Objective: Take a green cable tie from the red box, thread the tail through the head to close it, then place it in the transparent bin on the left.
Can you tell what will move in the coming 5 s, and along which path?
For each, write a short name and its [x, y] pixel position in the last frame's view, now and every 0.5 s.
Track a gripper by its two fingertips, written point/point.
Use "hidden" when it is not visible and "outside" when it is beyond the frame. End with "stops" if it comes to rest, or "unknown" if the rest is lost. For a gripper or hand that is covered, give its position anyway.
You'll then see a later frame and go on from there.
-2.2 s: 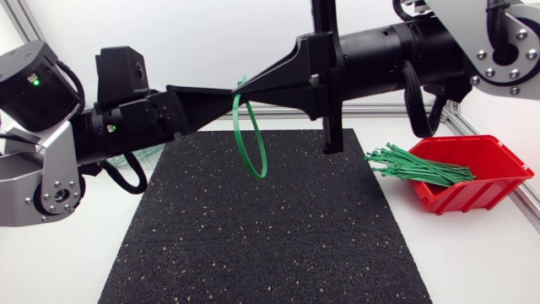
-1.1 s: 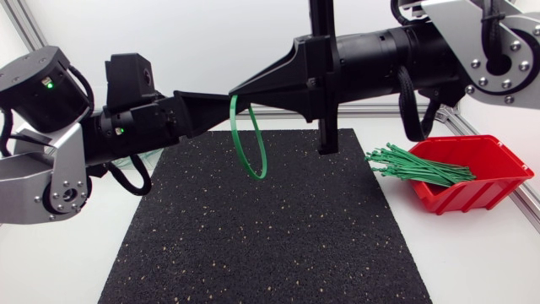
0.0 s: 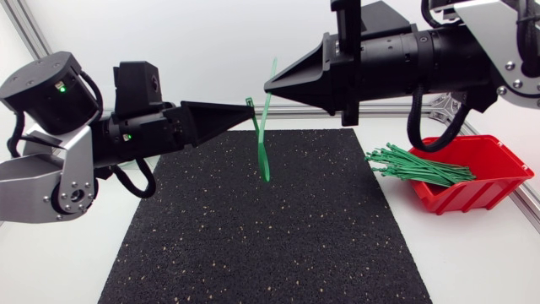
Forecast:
green cable tie: [263, 131] [255, 155] [260, 160] [266, 165] [265, 165] [266, 164] stops
robot's left gripper: [255, 112]/[255, 112] [253, 118]/[253, 118] [253, 117]/[253, 117] [261, 127]/[261, 127] [259, 128]/[259, 128] [261, 128]/[261, 128] stops
robot's right gripper: [261, 87]/[261, 87] [240, 136]/[240, 136] [242, 160]/[242, 160] [249, 153]/[249, 153] [249, 145]/[249, 145] [249, 141]/[249, 141] [249, 139]/[249, 139] [247, 143]/[247, 143] [248, 139]/[248, 139] [251, 136]/[251, 136] [251, 136]/[251, 136]

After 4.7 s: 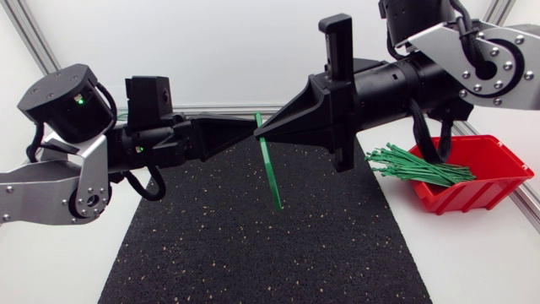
robot's right gripper: [251, 136]/[251, 136] [250, 135]/[250, 135] [250, 136]/[250, 136] [248, 140]/[248, 140] [248, 142]/[248, 142] [250, 139]/[250, 139] [248, 142]/[248, 142] [247, 121]/[247, 121] [247, 122]/[247, 122] [245, 113]/[247, 118] [260, 92]/[267, 116]

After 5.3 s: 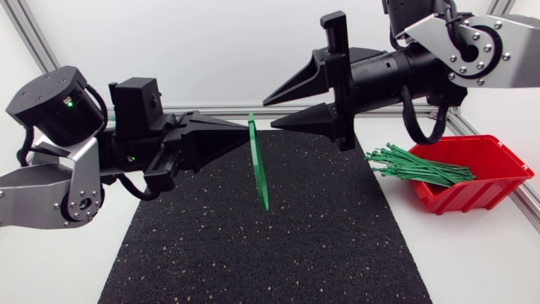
green cable tie: [259, 163] [258, 166] [261, 170] [263, 174] [264, 178] [257, 175] [220, 129] [158, 100] [96, 70] [100, 96] [104, 121]
robot's left gripper: [257, 135]/[257, 135] [258, 140]/[258, 140] [262, 147]/[262, 147] [263, 148]/[263, 148] [265, 154]/[265, 154] [262, 156]/[262, 156] [218, 110]/[218, 110] [137, 71]/[137, 71] [83, 52]/[83, 52] [71, 66]/[104, 80] [34, 41]/[86, 64]
robot's right gripper: [259, 102]/[267, 125] [252, 109]/[260, 130] [249, 119]/[255, 133] [249, 132]/[252, 137] [253, 133]/[253, 134] [251, 131]/[257, 140] [265, 142]/[295, 155] [300, 139]/[337, 139] [336, 124]/[379, 118] [366, 109]/[413, 103] [417, 96]/[470, 94]

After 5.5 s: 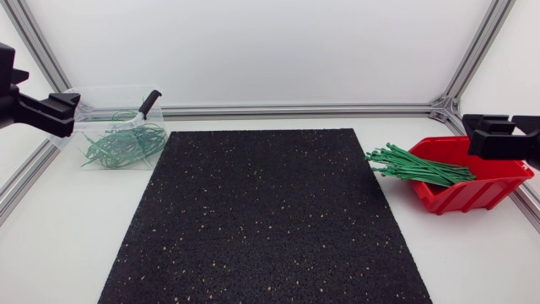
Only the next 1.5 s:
robot's left gripper: [29, 75]/[85, 99] [39, 124]/[95, 144] [46, 160]/[101, 171] [64, 189]/[113, 193]
robot's right gripper: [457, 117]/[513, 117] [456, 149]/[513, 150] [436, 172]/[488, 171] [423, 184]/[471, 183]

